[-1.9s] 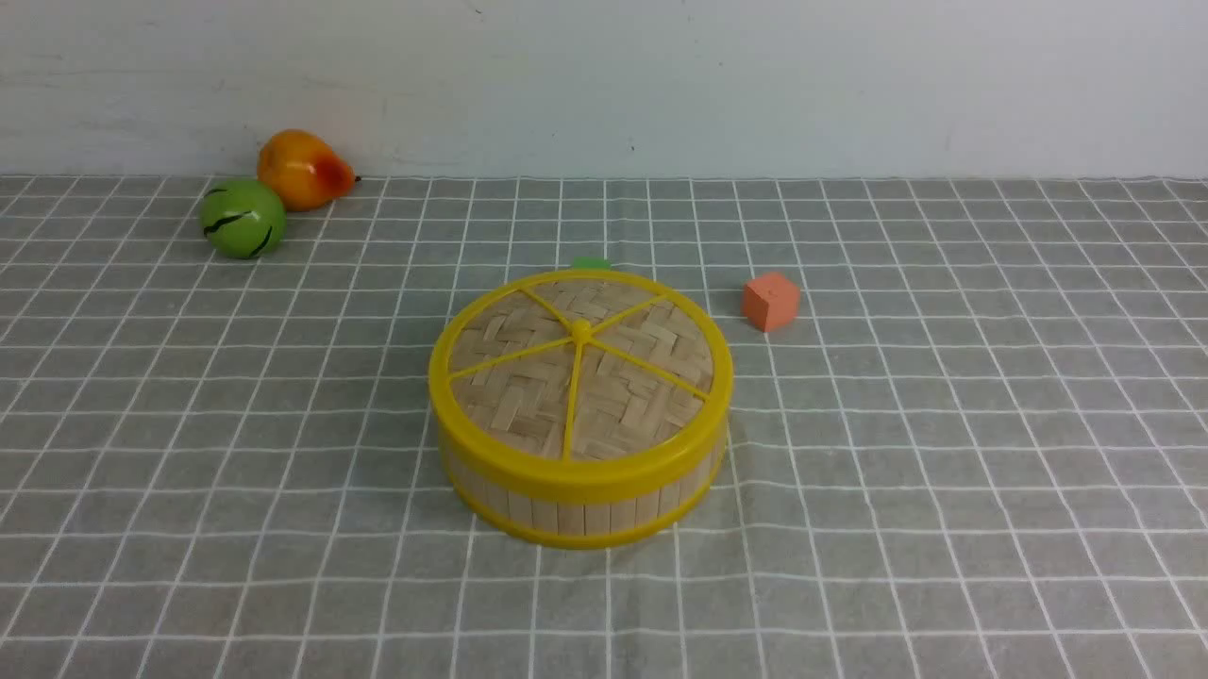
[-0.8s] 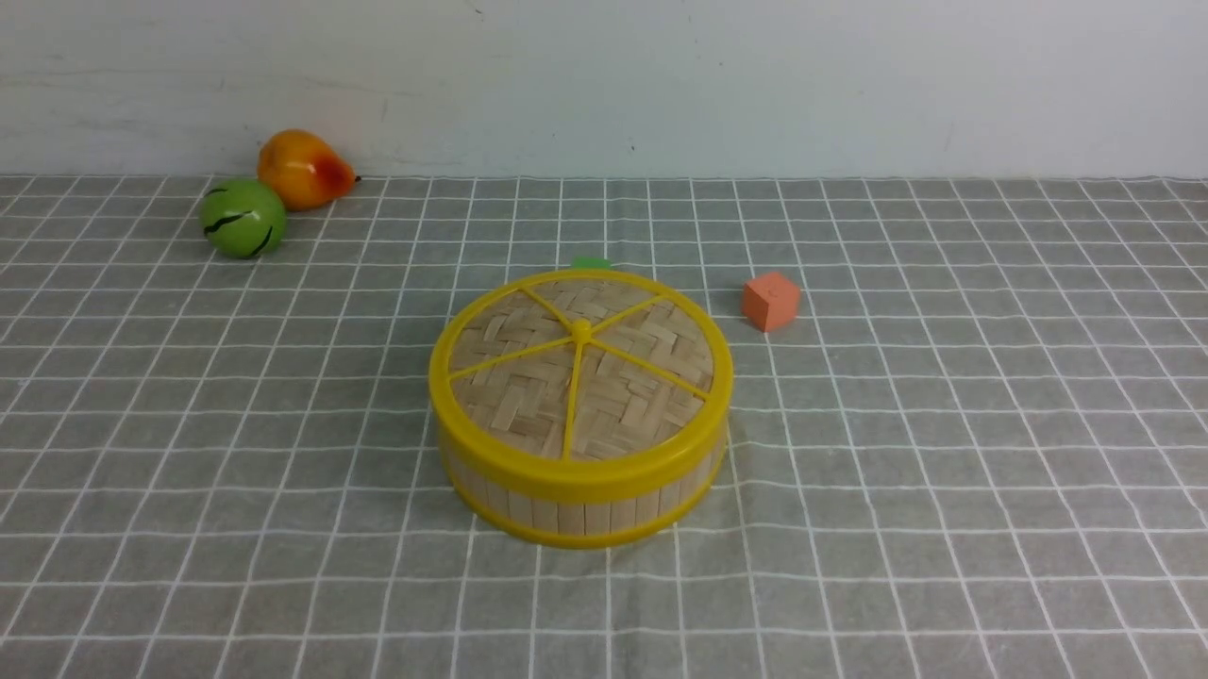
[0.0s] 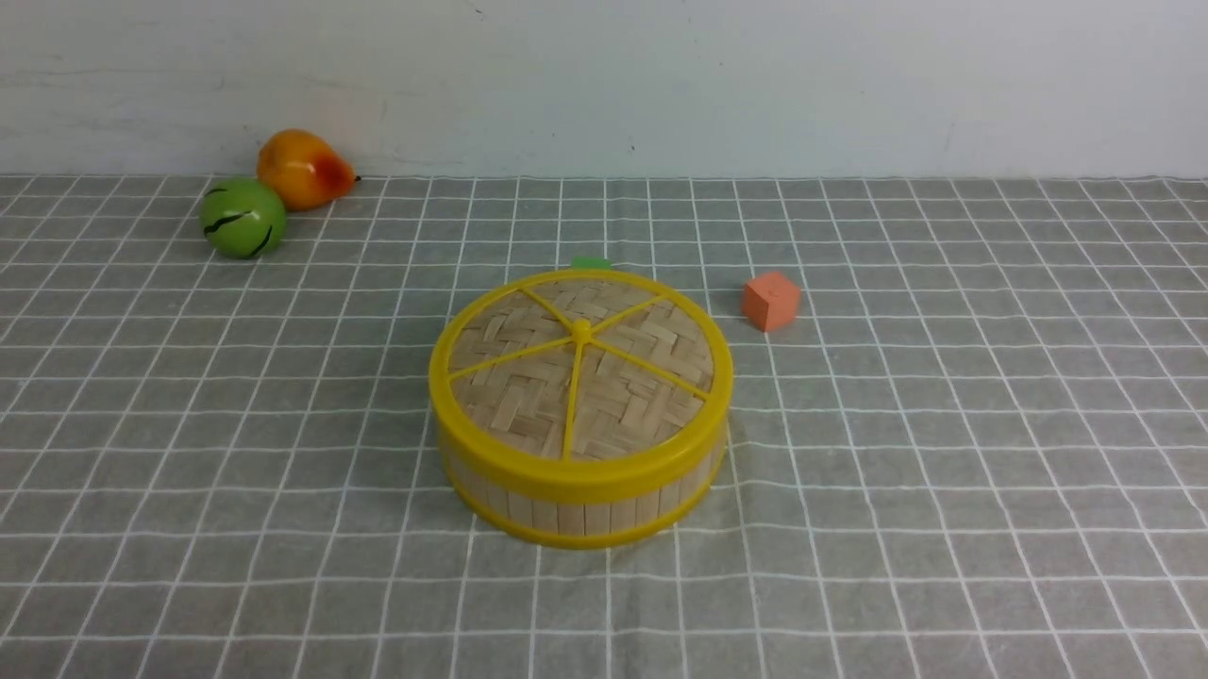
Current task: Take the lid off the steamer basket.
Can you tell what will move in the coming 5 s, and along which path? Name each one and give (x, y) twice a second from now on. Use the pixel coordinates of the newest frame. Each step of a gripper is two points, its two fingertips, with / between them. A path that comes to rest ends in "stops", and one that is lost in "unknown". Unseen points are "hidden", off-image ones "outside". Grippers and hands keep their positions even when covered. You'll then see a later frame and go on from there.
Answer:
robot's left gripper: outside outside outside outside (433, 131)/(433, 131) (593, 259)/(601, 260) (569, 313)/(623, 325) (577, 322)/(599, 327) (559, 310)/(604, 321) (568, 303)/(602, 310) (559, 323)/(605, 332)

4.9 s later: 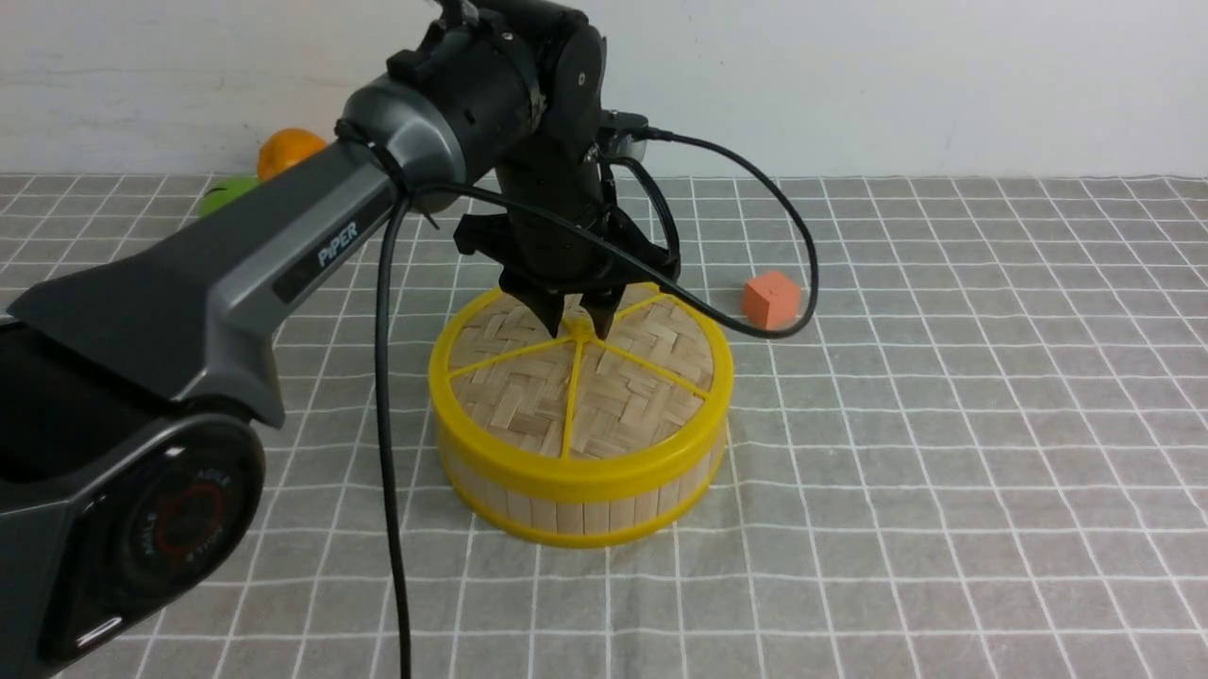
yellow-rimmed woven steamer lid: (581, 375) (581, 375) (564, 324) (383, 68) (309, 265) (272, 417) (290, 425) (306, 430) stops
bamboo steamer basket: (579, 411) (579, 411) (579, 411) (579, 411) (579, 411) (579, 411) (590, 410) (600, 409) stops
robot's left gripper: (561, 320)/(607, 329) (573, 328)/(590, 331) (559, 262)/(576, 266) outside (183, 295)/(203, 294) (267, 362)/(285, 365) (289, 388)/(306, 389) (304, 383)/(324, 384) (295, 364)/(363, 361) outside outside

